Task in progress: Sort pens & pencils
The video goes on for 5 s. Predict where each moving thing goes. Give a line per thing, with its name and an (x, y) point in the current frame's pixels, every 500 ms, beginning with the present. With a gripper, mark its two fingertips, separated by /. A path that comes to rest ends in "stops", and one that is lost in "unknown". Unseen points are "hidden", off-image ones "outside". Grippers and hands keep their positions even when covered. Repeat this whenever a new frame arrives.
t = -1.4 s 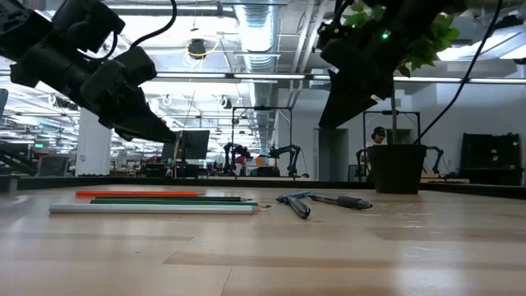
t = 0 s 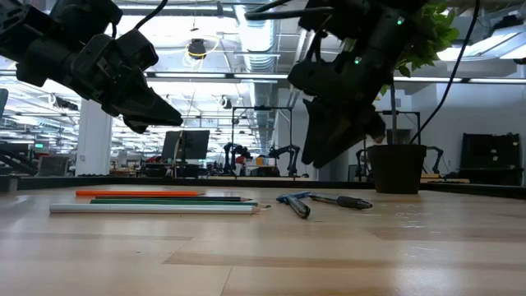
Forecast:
robot's right gripper: (306, 161)/(317, 164) (310, 159)/(324, 163) (314, 186)/(330, 187) (320, 183)/(336, 185) (321, 180)/(337, 181) (322, 179)/(338, 181) (323, 199)/(339, 198) (324, 196)/(338, 196) (323, 198)/(337, 197) (324, 198)/(335, 198) (327, 198)/(332, 198)

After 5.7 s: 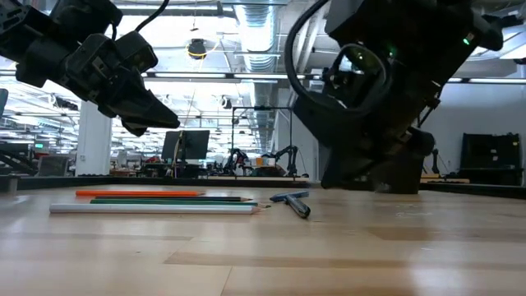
black pen with rubber grip: (342, 184) (339, 141) (339, 89) (372, 38) (460, 27) hidden hidden hidden hidden hidden hidden
robot's left gripper: (178, 123)/(176, 119) (178, 123)/(176, 119) (178, 123)/(176, 119) (179, 122)/(177, 117) (185, 109)/(183, 104) (188, 103)/(186, 97) (188, 103)/(186, 98) (187, 103)/(186, 98) (187, 103)/(186, 98) (188, 101)/(186, 96) (190, 90)/(188, 84)
robot's right gripper: (326, 182)/(330, 182) (318, 141)/(322, 142) (317, 84)/(320, 87) (357, 40)/(357, 46) (459, 28)/(455, 35) outside outside outside outside outside (424, 41)/(422, 49)

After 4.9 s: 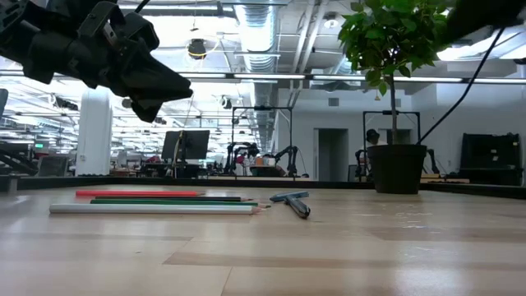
robot's right gripper: (445, 35)/(441, 44) (360, 68)/(364, 73) (308, 117)/(313, 119) (272, 114)/(272, 117) (290, 124)/(283, 129) (294, 146)/(289, 148) (270, 114)/(264, 118) (263, 124)/(263, 128) (266, 132)/(273, 137) (297, 148)/(306, 152) (285, 136)/(293, 140)

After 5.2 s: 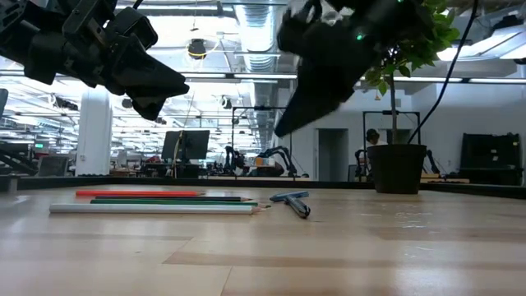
robot's right gripper: (279, 131)/(280, 133) (307, 159)/(300, 157) (303, 149)/(297, 145) (314, 138)/(308, 135) (302, 141)/(297, 137) (302, 163)/(295, 159) (296, 157)/(288, 152) (291, 168)/(282, 163) (294, 172)/(285, 167) stops

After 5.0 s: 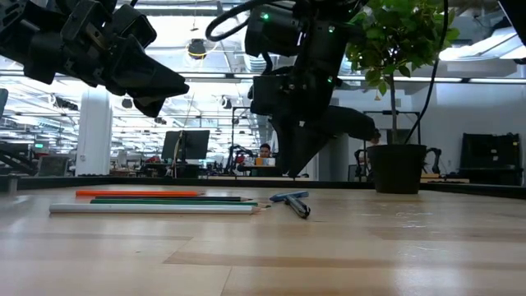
robot's right gripper: (293, 173)/(284, 169) (292, 174)/(284, 170) (293, 174)/(284, 170) (293, 174)/(284, 170) (291, 175)/(282, 170) (297, 187)/(289, 182) (298, 187)/(289, 183) (300, 188)/(291, 184) (300, 189)/(291, 185) (295, 187)/(286, 183) (295, 188)/(286, 184)

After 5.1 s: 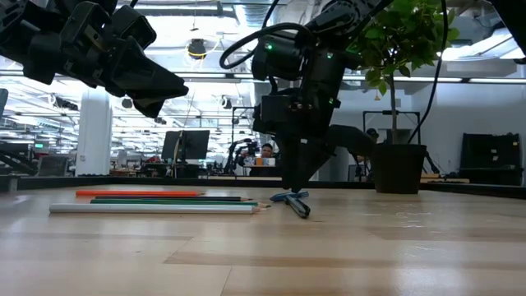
blue pen: (289, 197) (293, 196) (297, 196) (296, 196) (295, 196) (292, 196) (289, 196) (286, 196) (281, 196) (277, 196) (274, 196)
robot's right gripper: (295, 188)/(286, 184) (296, 193)/(287, 189) (295, 198)/(287, 194) (287, 197)/(280, 193) (282, 196)/(278, 193) (278, 193)/(276, 192) (279, 194)/(276, 192) (266, 191)/(263, 189) (263, 202)/(261, 199) (257, 198)/(256, 195) (257, 195)/(257, 193)

